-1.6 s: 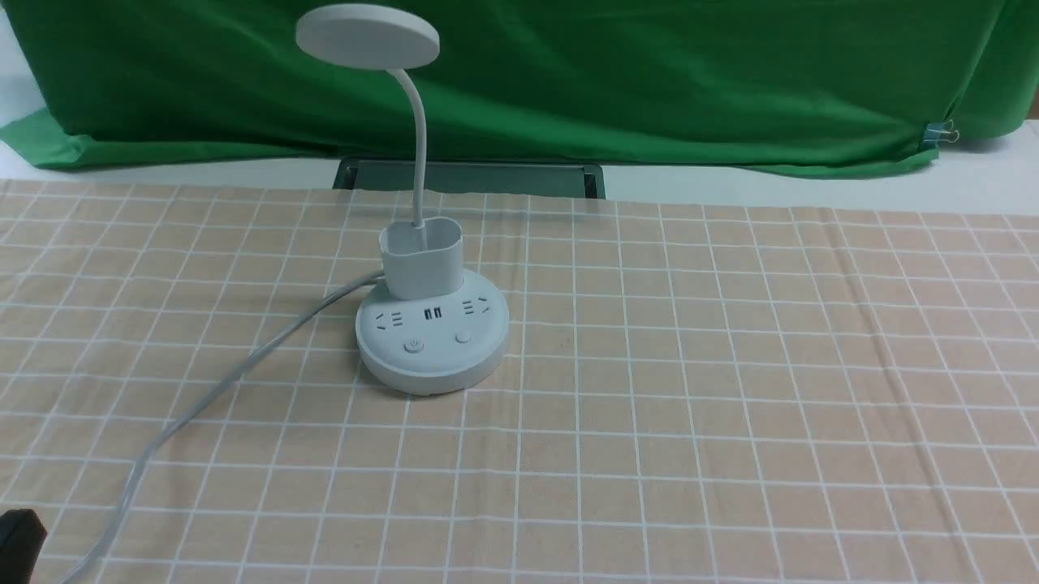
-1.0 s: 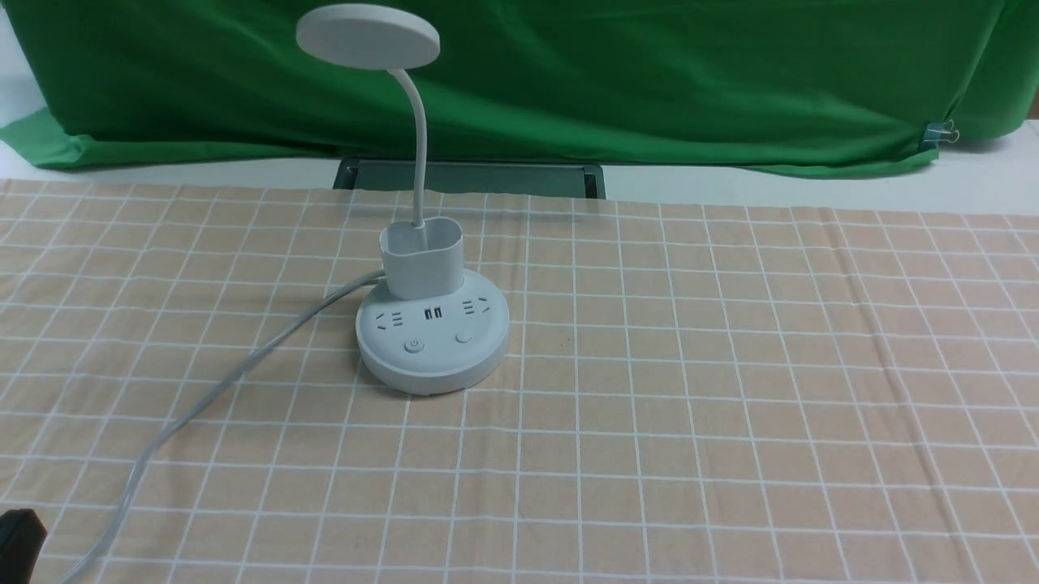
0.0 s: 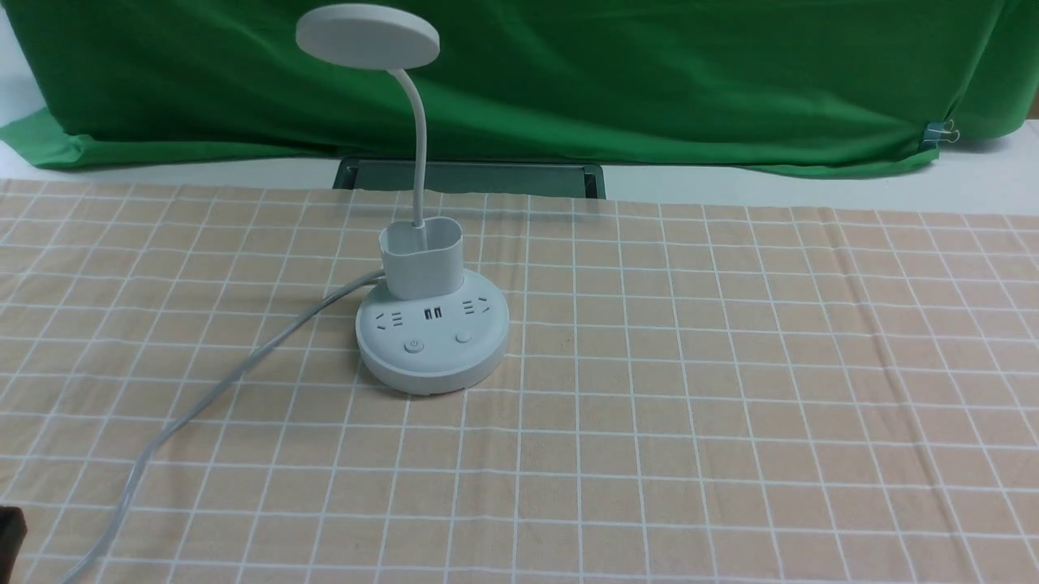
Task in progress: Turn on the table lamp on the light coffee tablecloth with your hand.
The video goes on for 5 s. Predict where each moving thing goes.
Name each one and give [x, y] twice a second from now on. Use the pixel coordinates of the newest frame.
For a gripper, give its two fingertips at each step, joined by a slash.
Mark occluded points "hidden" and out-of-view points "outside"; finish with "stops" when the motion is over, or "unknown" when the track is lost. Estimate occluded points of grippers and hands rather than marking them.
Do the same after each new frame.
robot's left gripper: [19, 517]/[20, 517] outside outside [147, 385]/[148, 385] [438, 454]/[438, 454] [508, 302]/[508, 302] [504, 313]/[504, 313] [490, 331]/[491, 332] stops

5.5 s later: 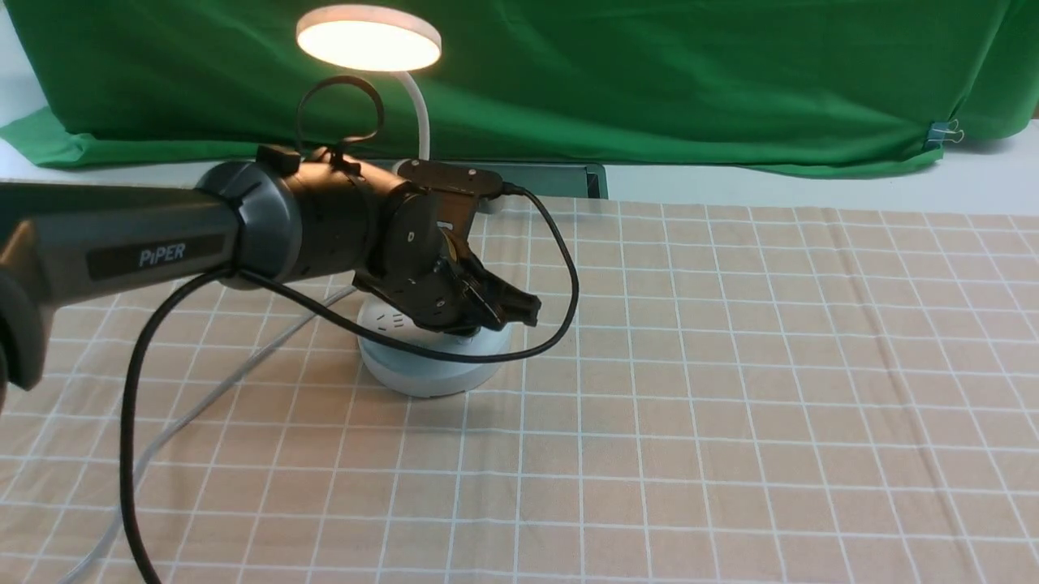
robot's left gripper: [498, 325]/[499, 325] [491, 240]/[492, 240] [511, 426]/[512, 427] [410, 330]/[411, 330] [244, 360]/[245, 361] [216, 414]/[217, 414] outside/[1, 463] [49, 518]/[50, 518] stops

